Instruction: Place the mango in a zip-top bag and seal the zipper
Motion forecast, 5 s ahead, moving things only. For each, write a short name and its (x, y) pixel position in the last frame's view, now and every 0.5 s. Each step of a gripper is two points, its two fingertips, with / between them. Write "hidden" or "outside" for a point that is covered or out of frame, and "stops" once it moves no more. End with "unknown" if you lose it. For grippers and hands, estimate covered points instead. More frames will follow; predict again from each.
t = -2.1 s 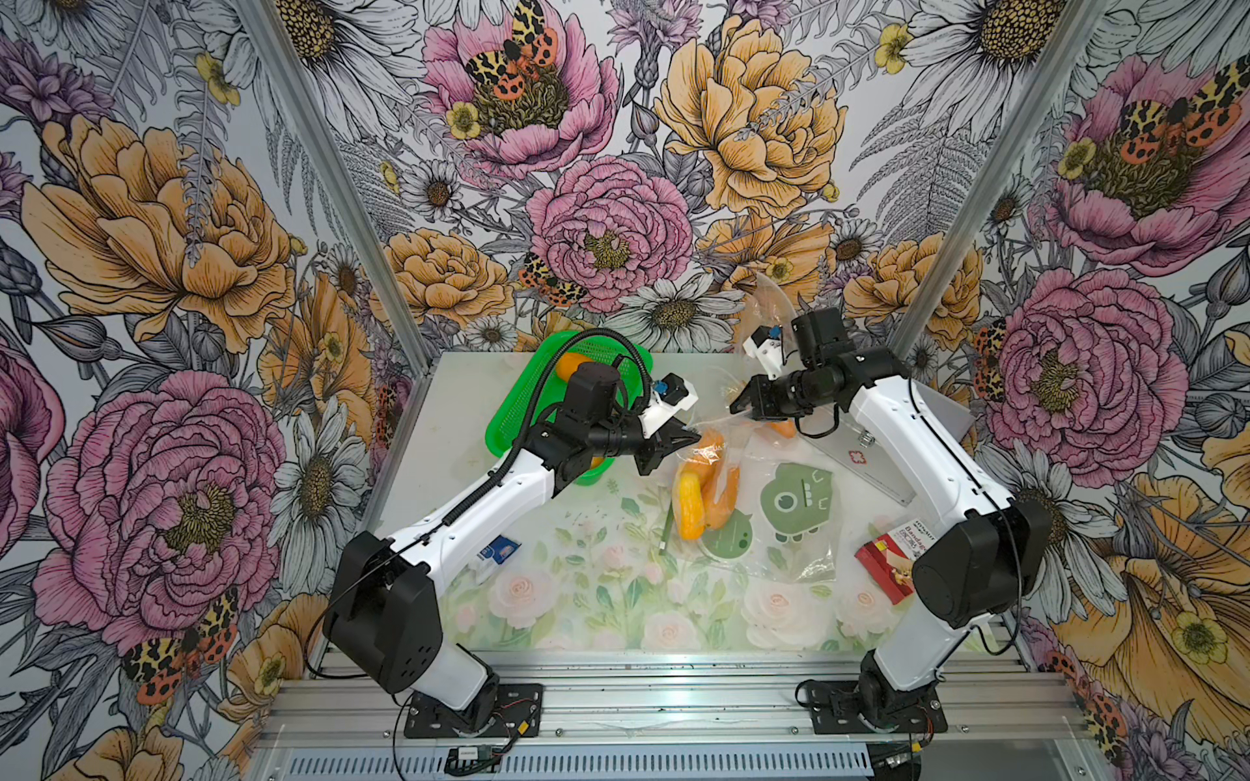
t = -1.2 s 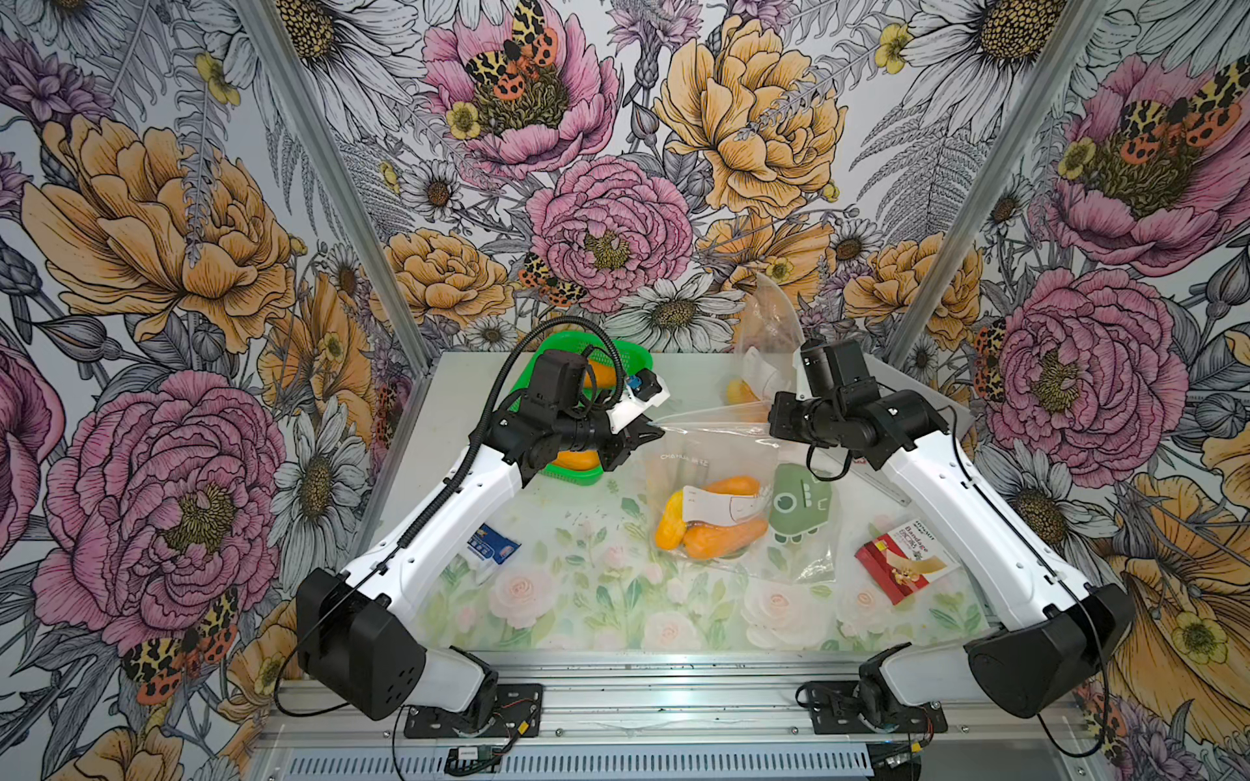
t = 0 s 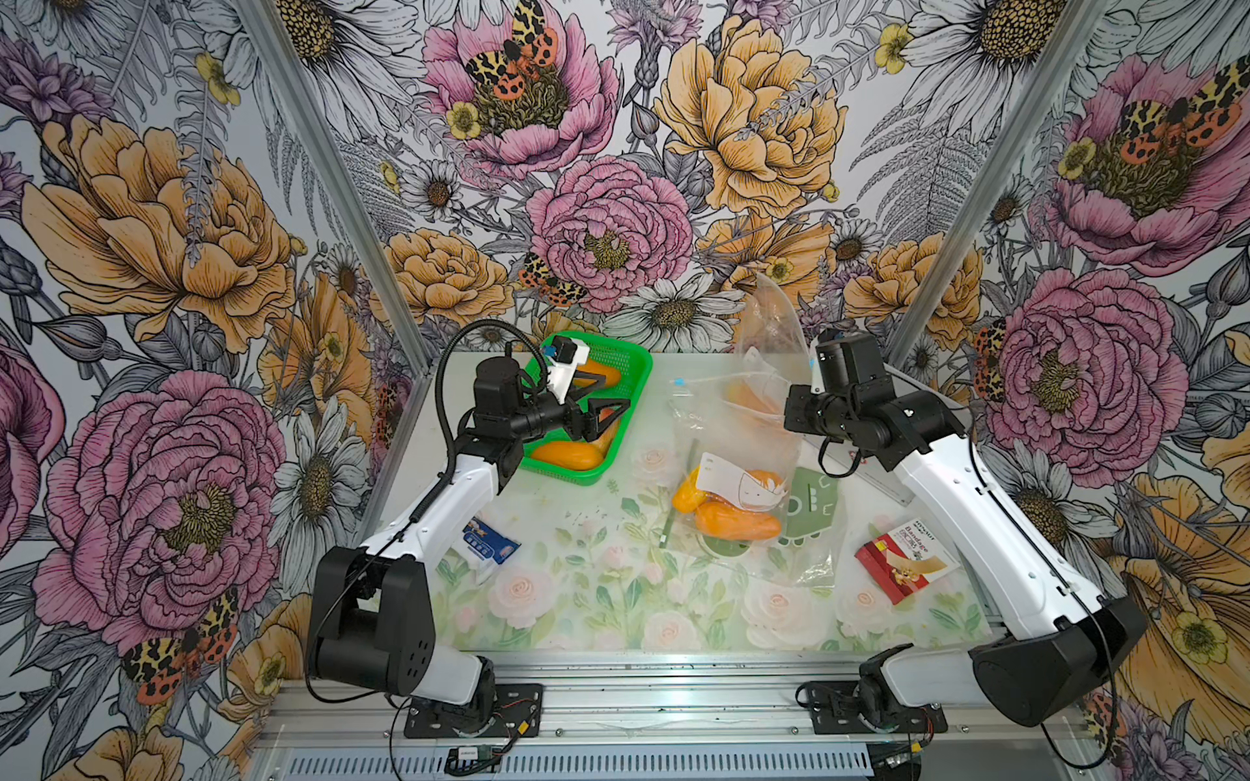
clear zip bag of mangoes with white label: (738, 461) (740, 463) (740, 463) (740, 463) (739, 463) (719, 451) (698, 442) stops
robot's left gripper: (608, 381)/(631, 404) (653, 378)/(661, 399) (667, 391)/(673, 410) (676, 393)/(680, 406) (684, 396)/(685, 397) (678, 382)/(678, 382) (673, 388)/(673, 388) (669, 398)/(669, 399) stops
robot's right gripper: (789, 405)/(799, 407) (785, 406)/(793, 407) (785, 407)/(792, 407) (785, 407)/(792, 407) (783, 407)/(791, 407) (790, 365)/(823, 364) (746, 355)/(768, 342) (673, 391)/(679, 378) (666, 394)/(670, 384) stops

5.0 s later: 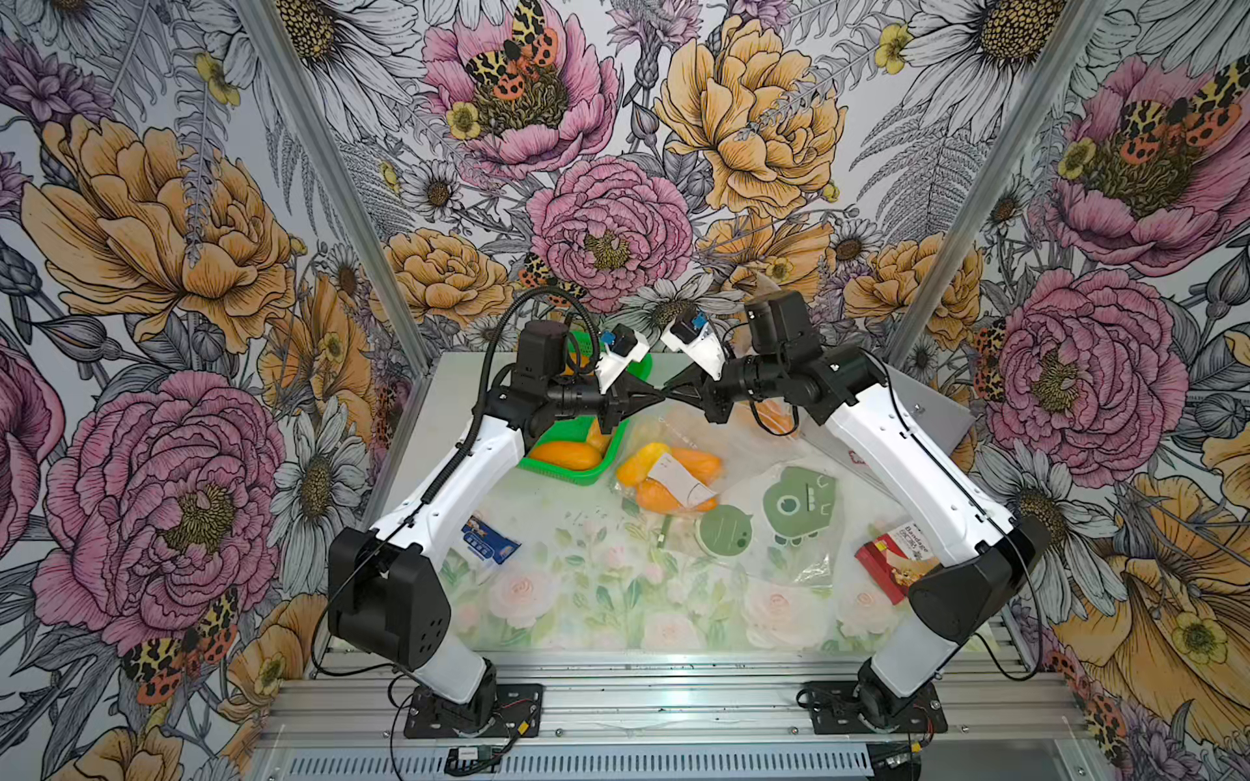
clear zip bag of mangoes with white label: (693, 449) (684, 445) (674, 440) (667, 440) (665, 443) (661, 439) (658, 435) (655, 435) (653, 438) (651, 441) (647, 448)
robot's left gripper: (662, 394)/(662, 395) (644, 381)/(645, 382) (622, 374)/(622, 375) (607, 374)/(608, 375) (603, 373)/(604, 374) (603, 374)/(603, 374) (607, 372)/(608, 372) (612, 379)/(613, 379) (617, 384)/(617, 385) (612, 374)/(613, 375) (622, 389)/(622, 390)
robot's right gripper: (667, 390)/(668, 388) (680, 389)/(681, 386) (706, 395)/(707, 393) (733, 410)/(734, 407) (745, 412)/(747, 409) (747, 418)/(753, 410) (726, 414)/(747, 384) (704, 386)/(727, 352) (678, 426)/(694, 391) (682, 423)/(698, 384) (685, 414)/(704, 380)

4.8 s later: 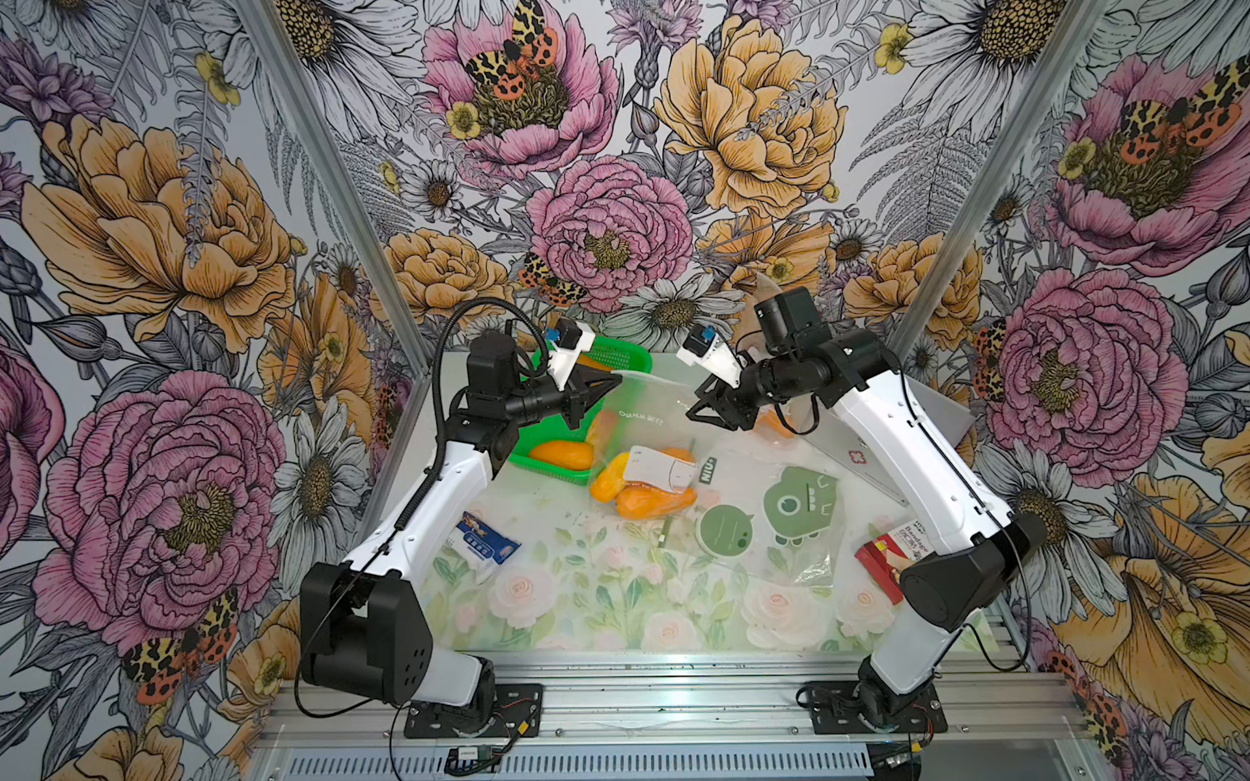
clear zip bag of mangoes with white label: (648, 443) (645, 452) (643, 453) (646, 449) (666, 445) (686, 393) (702, 351) stops
robot's left gripper: (620, 378)/(620, 379) (623, 394)/(624, 395) (621, 389)/(621, 390) (618, 378)/(619, 379) (617, 333)/(632, 355) (588, 323)/(619, 336) (537, 368)/(586, 367) (536, 396)/(585, 392) (563, 414)/(610, 411) (611, 449)/(650, 450) (655, 483)/(686, 485)
robot's right gripper: (691, 415)/(699, 395) (677, 409)/(698, 367) (674, 438)/(686, 398) (685, 417)/(685, 416) (692, 414)/(692, 413) (727, 364)/(727, 364) (724, 313)/(724, 313) (720, 323)/(724, 323) (712, 313)/(749, 312) (766, 329)/(824, 335) (804, 427)/(864, 435)

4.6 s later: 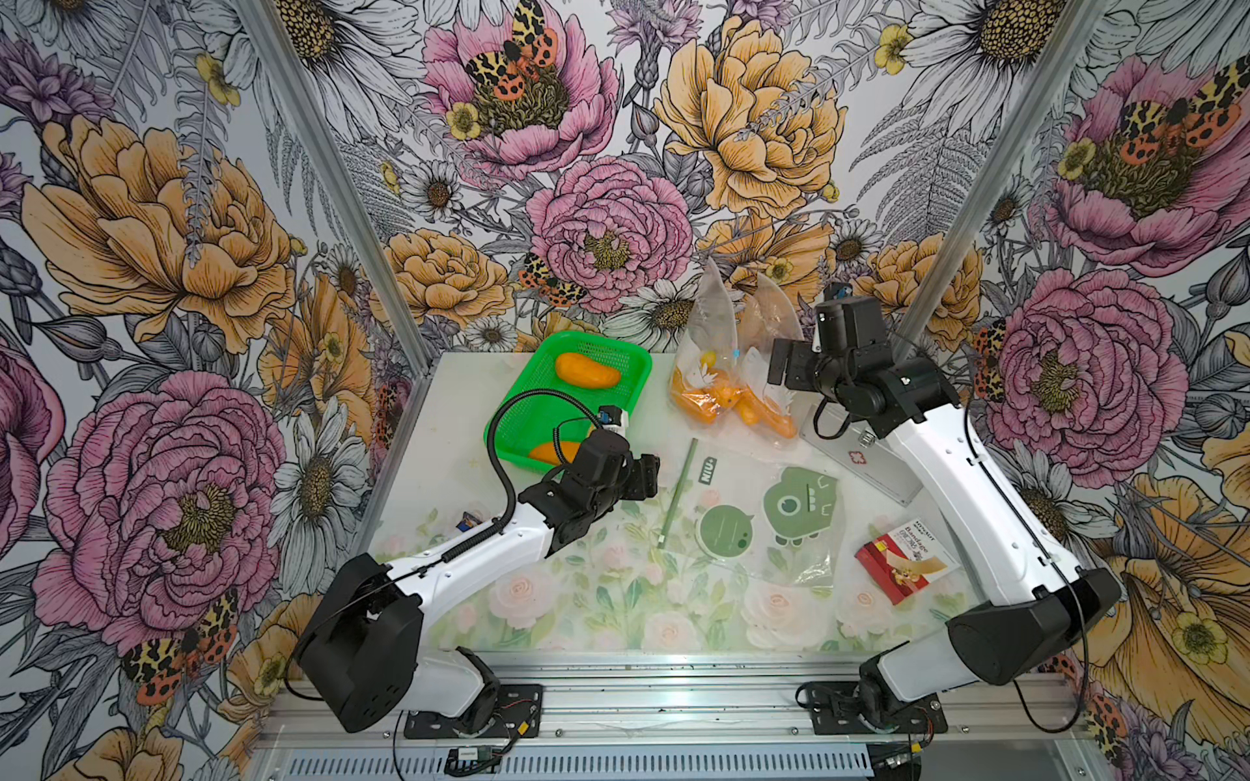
zip bag with green print: (754, 510) (756, 510) (757, 511) (759, 513) (715, 492) (701, 486) stops
robot's left gripper: (621, 461)/(658, 462) (661, 485)/(691, 487) (676, 491)/(694, 494) (682, 496)/(683, 496) (660, 469)/(661, 469) (652, 474)/(653, 474) (662, 466)/(662, 466) stops
robot's right gripper: (775, 354)/(833, 361) (807, 429)/(867, 438) (808, 425)/(868, 436) (806, 427)/(865, 439) (746, 454)/(800, 461) (688, 445)/(725, 457) (651, 438)/(679, 446) (655, 416)/(683, 421) (662, 421)/(692, 422) (659, 426)/(687, 425) (663, 436)/(679, 435)

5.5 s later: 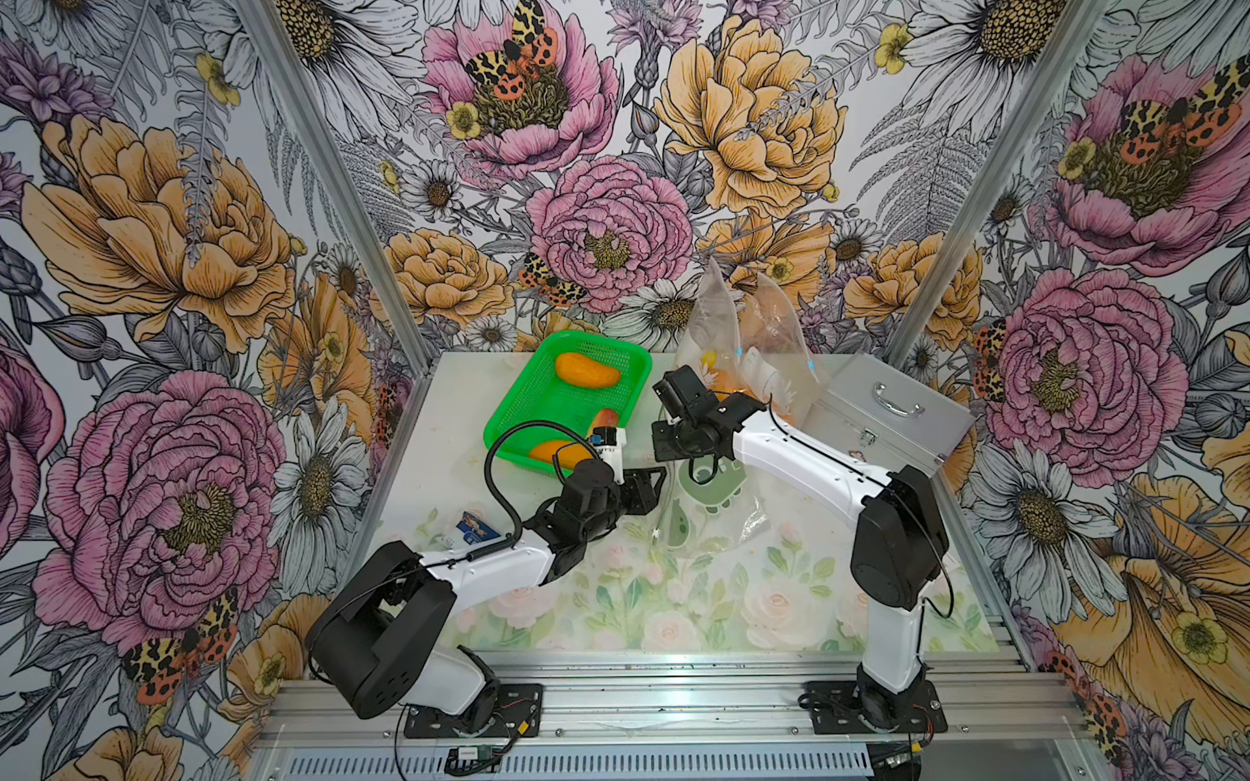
zip bag with green print: (709, 486) (711, 483) (713, 481) (719, 480) (720, 481) (718, 482) (713, 482) (713, 482) (723, 472) stops
robot's left gripper: (643, 472)/(665, 471) (640, 467)/(669, 463) (643, 454)/(670, 448) (625, 434)/(657, 423) (641, 432)/(668, 425) (642, 444)/(660, 439) (654, 449)/(656, 449) (658, 446)/(658, 446) (633, 441)/(634, 441) (648, 444)/(658, 442) (599, 421)/(630, 412)
robot's right gripper: (667, 443)/(667, 443) (664, 442)/(665, 442) (671, 440)/(671, 440) (672, 443)/(673, 443) (670, 444)/(671, 444) (671, 443)/(671, 443) (682, 448)/(686, 448) (669, 475)/(698, 473) (727, 455)/(729, 454) (732, 455)/(732, 454) (718, 442)/(718, 442)

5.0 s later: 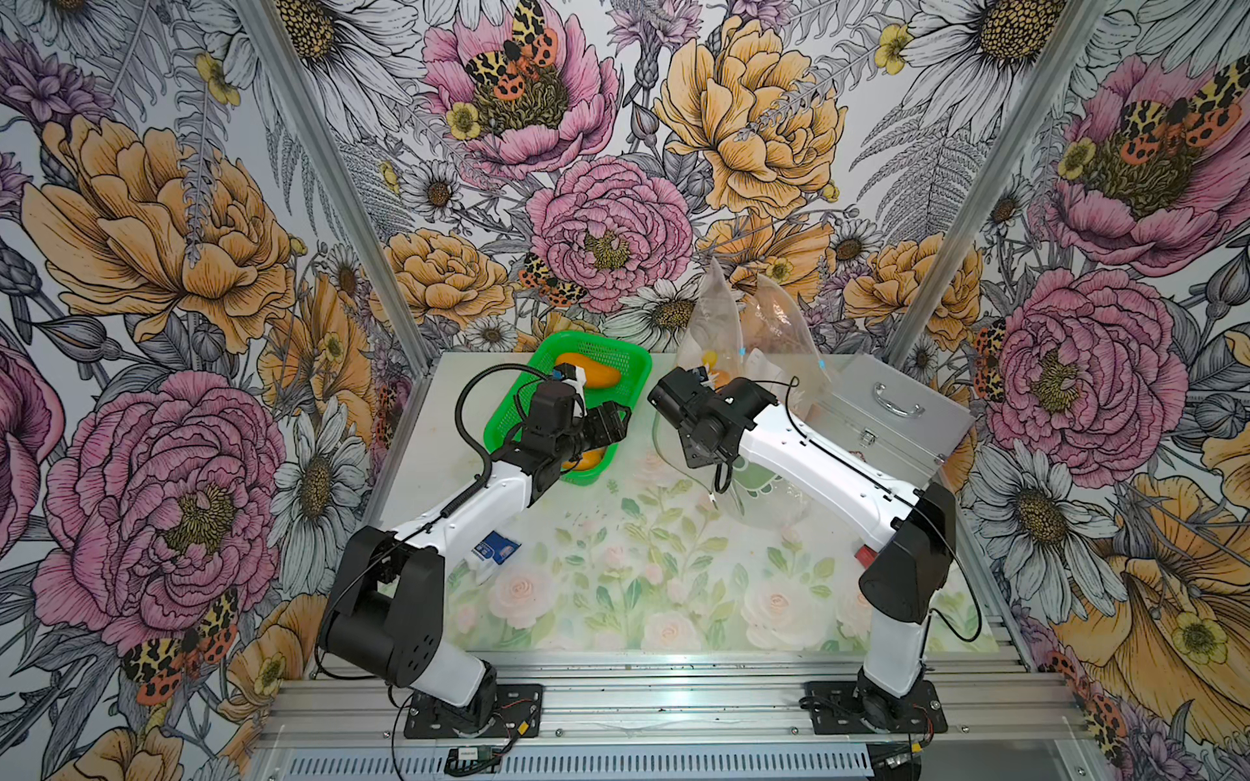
red-orange mango: (602, 430) (602, 430) (601, 429) (594, 419) (588, 402) (598, 379) (651, 401) (672, 437) (695, 459) stops
robot's left gripper: (599, 421)/(630, 412) (582, 401)/(613, 401) (583, 427)/(611, 428) (586, 421)/(603, 421) (581, 391)/(597, 390) (598, 374)/(611, 369) (648, 398)/(659, 393) (667, 430)/(682, 425) (649, 426)/(676, 418) (572, 380)/(607, 360) (560, 407)/(585, 377)

